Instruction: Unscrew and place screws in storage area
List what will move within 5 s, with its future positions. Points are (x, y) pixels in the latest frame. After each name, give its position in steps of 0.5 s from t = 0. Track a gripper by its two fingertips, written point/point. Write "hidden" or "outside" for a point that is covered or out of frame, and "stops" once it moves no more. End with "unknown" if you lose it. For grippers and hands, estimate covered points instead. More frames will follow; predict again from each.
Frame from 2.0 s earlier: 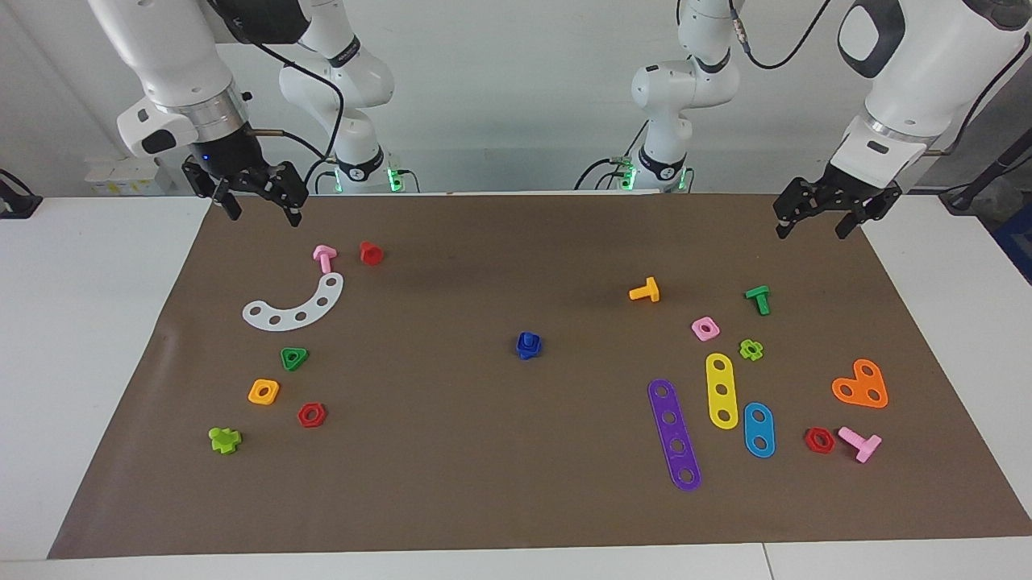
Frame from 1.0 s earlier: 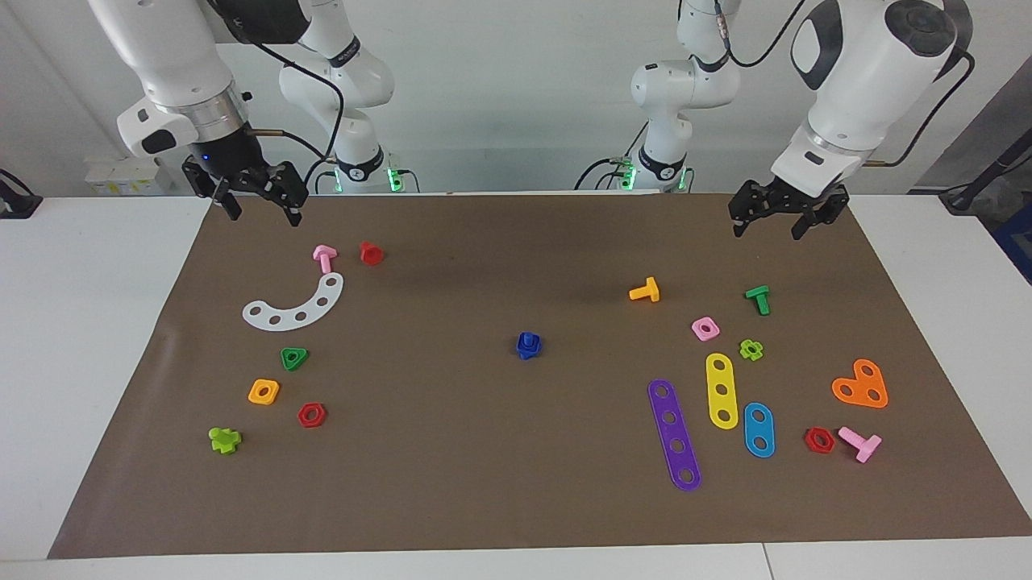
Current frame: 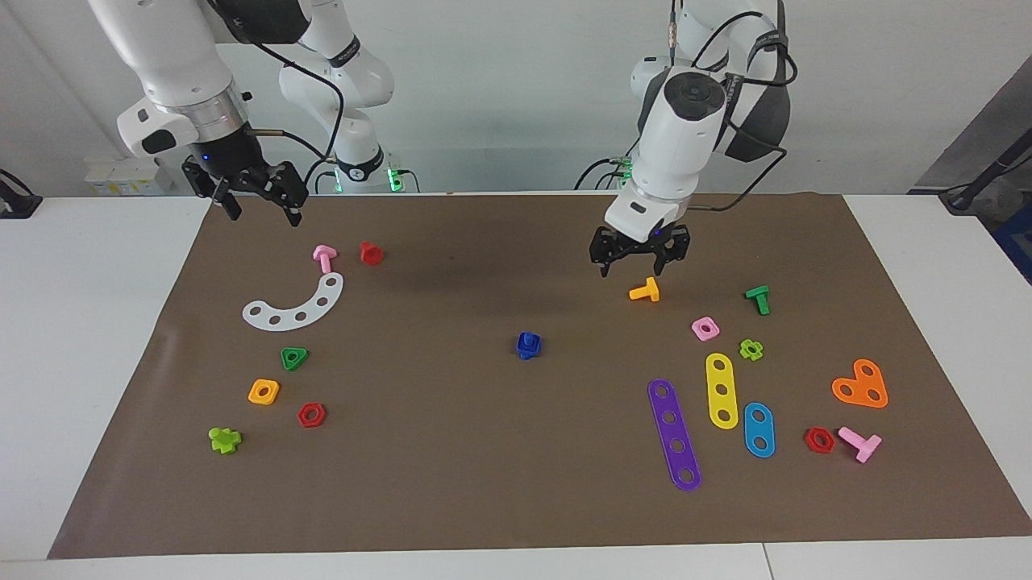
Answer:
robot's left gripper: (590, 284)/(639, 283) (535, 318)/(580, 317) (518, 338)/(561, 339) (513, 341)/(555, 344) (511, 343)/(550, 347) (511, 344)/(547, 349) (511, 343)/(544, 348) (514, 344)/(541, 348) stops

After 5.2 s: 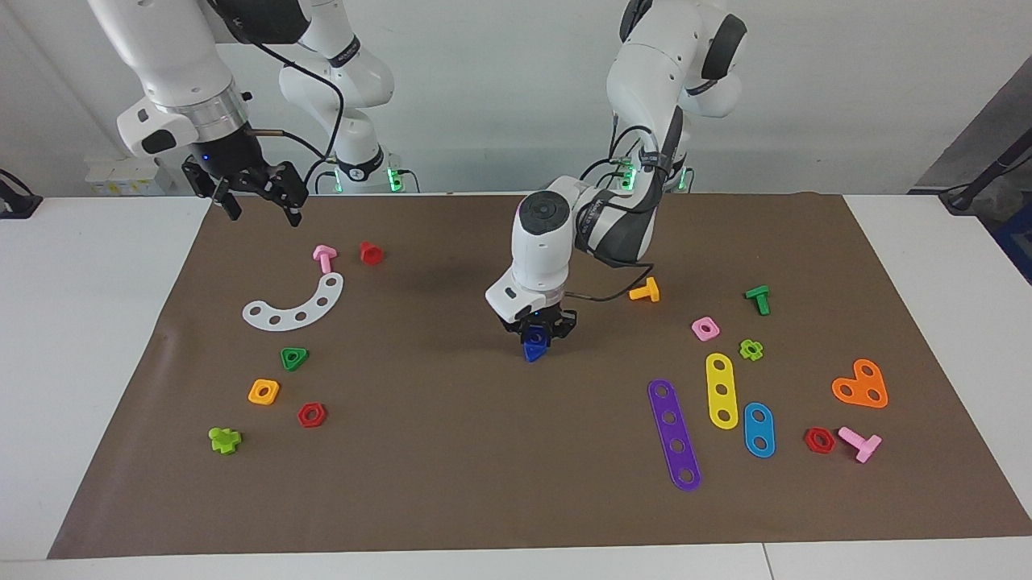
blue square nut: (535, 335) (562, 341) (600, 349) (667, 351) (653, 359) stops
robot's left gripper: (523, 340)/(545, 342) (545, 342)/(569, 344) (631, 354)/(654, 359) (652, 350)/(676, 357) (656, 344)/(701, 356) (746, 301)/(794, 314) (779, 248)/(828, 253) (791, 214)/(843, 214) (784, 216)/(834, 214) stops
robot's right gripper: (239, 216)/(295, 222) (239, 216)/(295, 222) (239, 216)/(295, 222) (239, 216)/(295, 222) (239, 216)/(295, 222) (240, 226)/(296, 231) (378, 297)/(429, 299) (486, 322)/(532, 325) (511, 342)/(553, 345) (519, 349)/(539, 351) (519, 349)/(539, 350)

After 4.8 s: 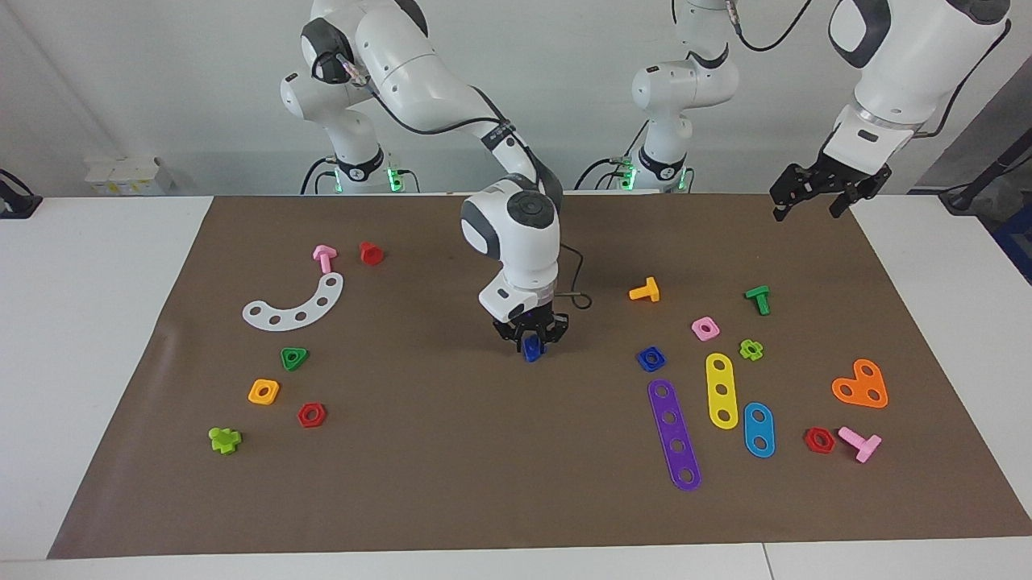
blue triangular-head screw: (534, 348) (534, 348) (534, 348) (534, 348) (529, 346) (510, 344) (395, 337) (330, 351) stops
robot's right gripper: (519, 349)/(540, 350) (520, 348)/(540, 349) (523, 345)/(543, 346) (524, 347)/(544, 348) (528, 348)/(537, 348) (510, 343)/(520, 344) (383, 333)/(394, 334) (323, 349)/(332, 351) (321, 352)/(330, 353) (305, 352)/(337, 354) (251, 300)/(302, 305)

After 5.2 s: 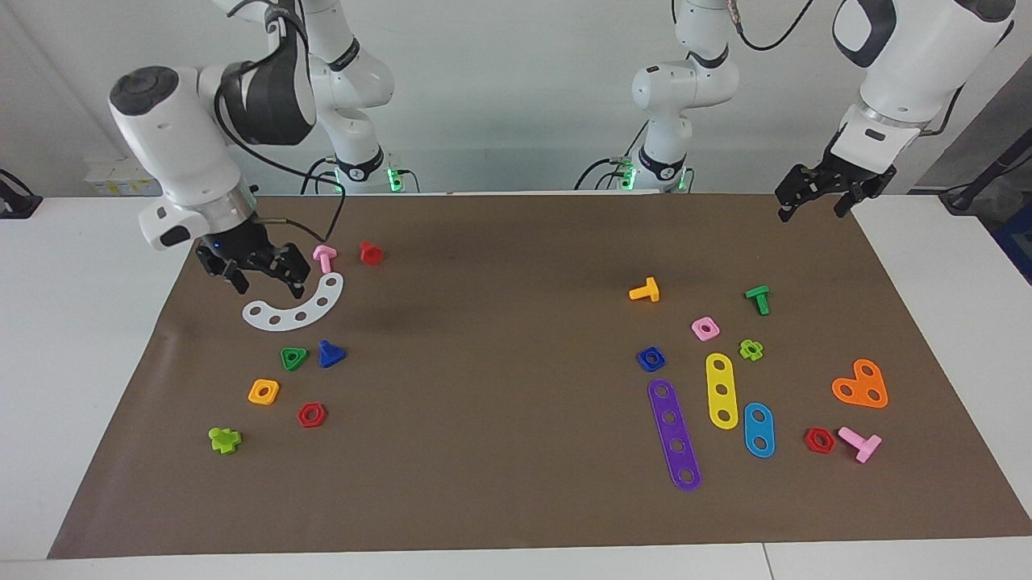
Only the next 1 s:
robot's right gripper: (237, 250)/(290, 254) (225, 214)/(281, 219) (226, 214)/(282, 218)

